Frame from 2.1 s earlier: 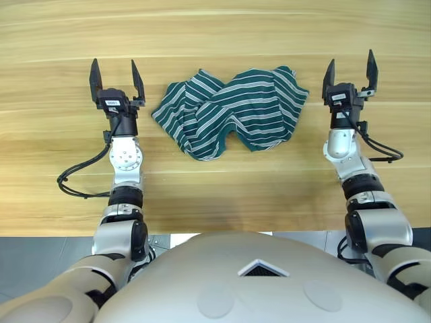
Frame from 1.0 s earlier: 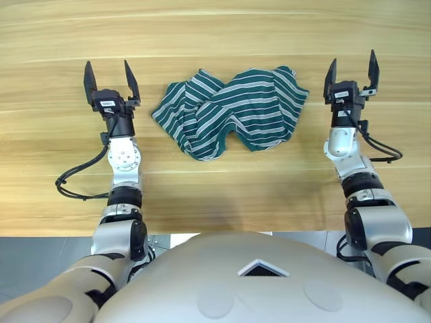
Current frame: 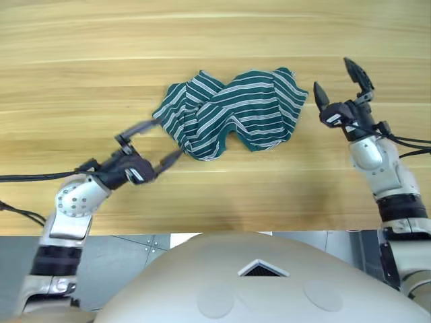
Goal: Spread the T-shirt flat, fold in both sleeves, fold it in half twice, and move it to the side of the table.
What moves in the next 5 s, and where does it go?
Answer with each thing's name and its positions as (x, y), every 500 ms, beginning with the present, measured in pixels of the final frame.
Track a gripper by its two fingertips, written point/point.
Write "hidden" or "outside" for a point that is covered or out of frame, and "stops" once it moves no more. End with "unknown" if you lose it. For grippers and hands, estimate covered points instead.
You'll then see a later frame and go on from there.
green striped T-shirt: (231, 112) (231, 112) (232, 113) (231, 112) (229, 112) (229, 112) (230, 110) (231, 63) (231, 16) (231, 32) (230, 63)
left gripper: (160, 120)/(182, 151) (192, 131)/(192, 156) (198, 138)/(196, 157) (192, 143)/(191, 150) (187, 141)/(186, 146) (190, 139)/(189, 143) (193, 133)/(192, 138) outside outside outside outside
right gripper: (315, 81)/(345, 57) (298, 104)/(316, 78) (296, 109)/(312, 85) (293, 130)/(308, 105) (281, 145)/(290, 122) (279, 139)/(282, 131) (280, 138)/(283, 133) outside outside outside outside

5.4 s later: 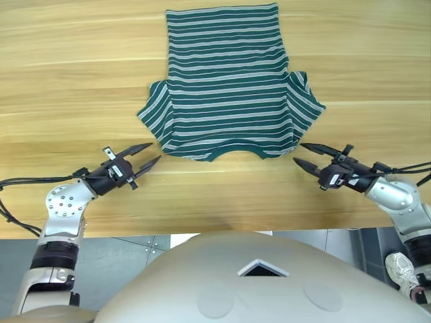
green striped T-shirt: (230, 87) (230, 87) (230, 87) (236, 90) (240, 90) (241, 91) (243, 98) stops
left gripper: (153, 143)/(162, 155) (206, 133)/(210, 145) (204, 141)/(208, 152) (199, 145)/(201, 159) (150, 121)/(162, 136) (129, 135)/(140, 146) (143, 127)/(147, 138) (152, 120)/(152, 131) (155, 113)/(155, 127) (160, 115)/(159, 126) (163, 119)/(162, 125)
right gripper: (293, 158)/(300, 144) (306, 119)/(316, 101) (305, 100)/(314, 85) (317, 102)/(325, 88) (304, 67)/(321, 48) (277, 141)/(281, 128) (287, 118)/(299, 101) (291, 113)/(307, 97) (291, 118)/(307, 101) stops

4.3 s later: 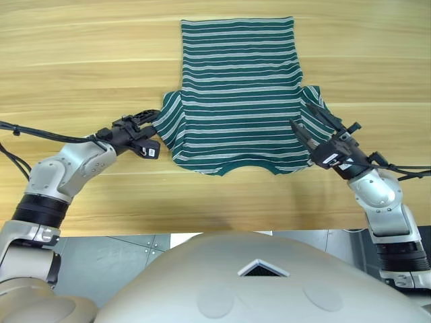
left gripper: (161, 112)/(158, 127) (160, 119)/(159, 125) (168, 118)/(167, 124) (170, 110)/(169, 116) (176, 101)/(175, 108) (207, 112)/(205, 118) (207, 101)/(209, 116) (187, 59)/(201, 84) (190, 66)/(203, 90) (193, 74)/(205, 96) (194, 78)/(205, 99)
right gripper: (290, 120)/(306, 103) (291, 120)/(307, 103) (290, 121)/(306, 105) (289, 122)/(305, 106) (286, 124)/(302, 108) (282, 126)/(297, 110) (282, 126)/(297, 110) (353, 145)/(364, 133) (337, 129)/(344, 114) (335, 117)/(337, 109) (318, 115)/(319, 109)

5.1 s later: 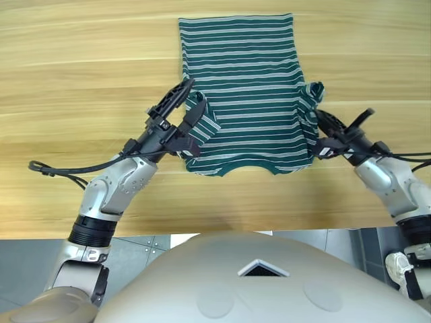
green striped T-shirt: (244, 96) (242, 96) (245, 94) (248, 93) (250, 95) (250, 97) (249, 104) stops
left gripper: (194, 79)/(205, 100) (198, 86)/(209, 106) (197, 100)/(205, 119) (184, 112)/(191, 130) (155, 121)/(162, 139) (148, 124)/(154, 142) (161, 132)/(165, 151) (196, 148)/(193, 172) (199, 150)/(195, 168) (198, 156)/(195, 166) (198, 165)/(196, 170)
right gripper: (314, 114)/(315, 109) (296, 111)/(296, 105) (296, 115)/(302, 102) (299, 123)/(309, 105) (307, 138)/(318, 120) (307, 148)/(317, 131) (306, 152)/(317, 133) (338, 126)/(355, 107) (319, 153)/(329, 135) (314, 162)/(319, 144) (309, 171)/(311, 155)

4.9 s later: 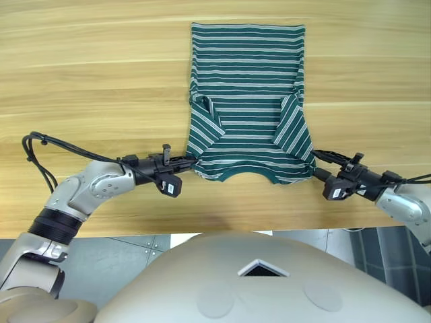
green striped T-shirt: (249, 104) (245, 118) (243, 117) (242, 94) (240, 71) (238, 71) (237, 71) (236, 72) (266, 126) (273, 139) (251, 132)
left gripper: (197, 160)/(195, 165) (202, 184)/(200, 189) (201, 170)/(199, 175) (191, 100)/(191, 103) (182, 29)/(184, 32) (161, 32)/(172, 39) (140, 35)/(161, 47) (121, 35)/(150, 51) (150, 16)/(176, 43) (247, 98)/(246, 126) (236, 114)/(238, 140)
right gripper: (309, 170)/(311, 151) (311, 179)/(312, 169) (311, 158)/(311, 153) (308, 93)/(310, 88) (305, 27)/(308, 24) (269, 48)/(272, 38) (232, 70)/(235, 52) (206, 89)/(206, 66) (277, 145)/(281, 121) (305, 82)/(336, 48) (298, 81)/(328, 48)

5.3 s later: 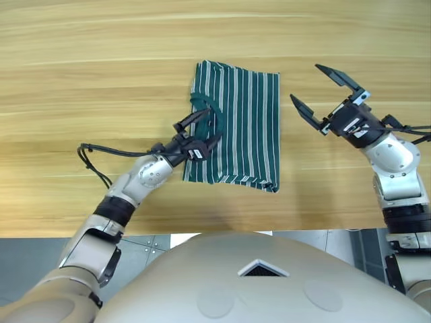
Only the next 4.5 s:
left gripper: (210, 109)/(221, 135) (203, 126)/(208, 152) (195, 142)/(194, 170) (195, 143)/(192, 171) (192, 143)/(190, 171) (195, 138)/(190, 165) (192, 129)/(189, 156) (194, 136)/(191, 160) (197, 149)/(193, 168) (200, 157)/(195, 170)
right gripper: (290, 94)/(315, 65) (284, 136)/(299, 111) (278, 178)/(284, 157) (272, 186)/(274, 165) (267, 190)/(269, 168) (265, 189)/(266, 168) (265, 189)/(265, 166) stops

